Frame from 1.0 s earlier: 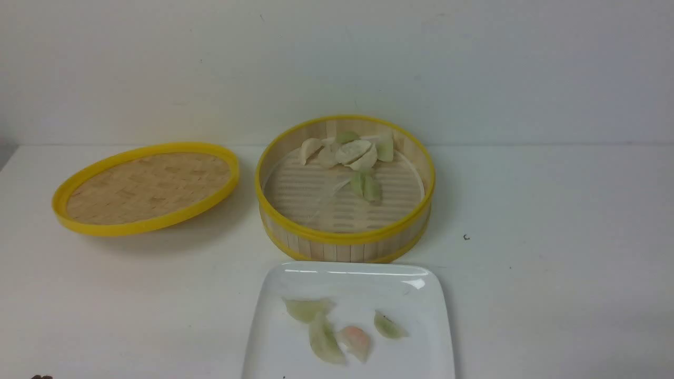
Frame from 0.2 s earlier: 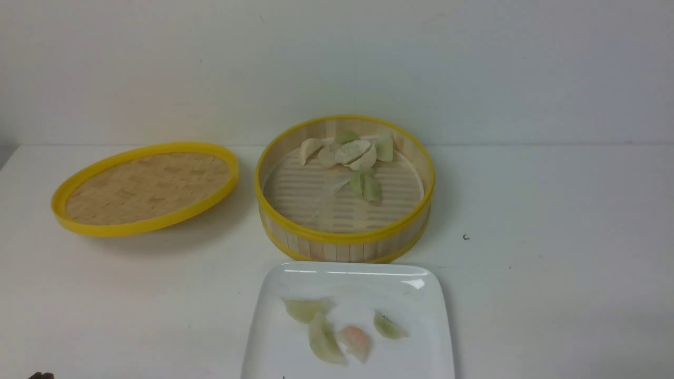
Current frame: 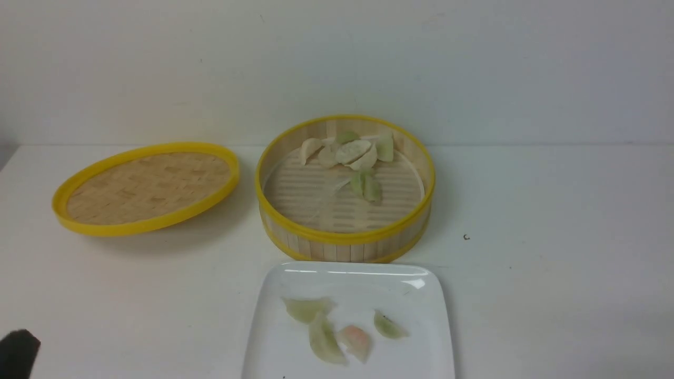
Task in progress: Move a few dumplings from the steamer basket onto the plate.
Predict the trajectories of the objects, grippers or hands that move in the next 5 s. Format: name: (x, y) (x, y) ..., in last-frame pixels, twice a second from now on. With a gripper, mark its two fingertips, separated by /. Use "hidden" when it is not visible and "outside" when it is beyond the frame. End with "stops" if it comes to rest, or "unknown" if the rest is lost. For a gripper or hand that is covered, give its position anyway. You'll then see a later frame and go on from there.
green dumpling: (365, 186) (365, 186) (365, 186) (365, 186) (365, 187) (361, 184) (350, 164) (339, 141) hidden (286, 364) (283, 362)
whitish oval dumpling: (353, 151) (353, 151) (353, 151) hidden hidden (353, 151) hidden (355, 171) stops
pale green dumpling: (383, 146) (383, 146) (383, 146) (383, 146) (383, 146) (385, 154) (386, 168) (383, 173) stops
robot's left gripper: (36, 344)/(36, 344) outside (213, 226)/(213, 226) (323, 172)/(325, 173) (341, 153)/(366, 165) (346, 178)/(360, 183) (344, 127)/(355, 132) (326, 121)/(338, 126) (251, 314)/(265, 320) (277, 333)/(312, 353) (204, 227)/(204, 227)

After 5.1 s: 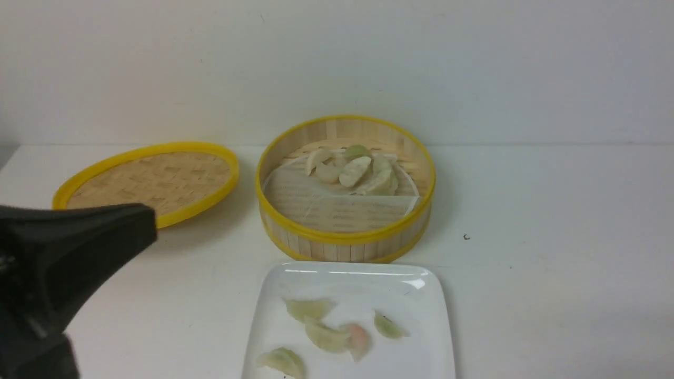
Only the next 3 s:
robot's left gripper: (164, 222)/(164, 222) (100, 299)/(100, 299) (90, 306)/(90, 306) outside stops

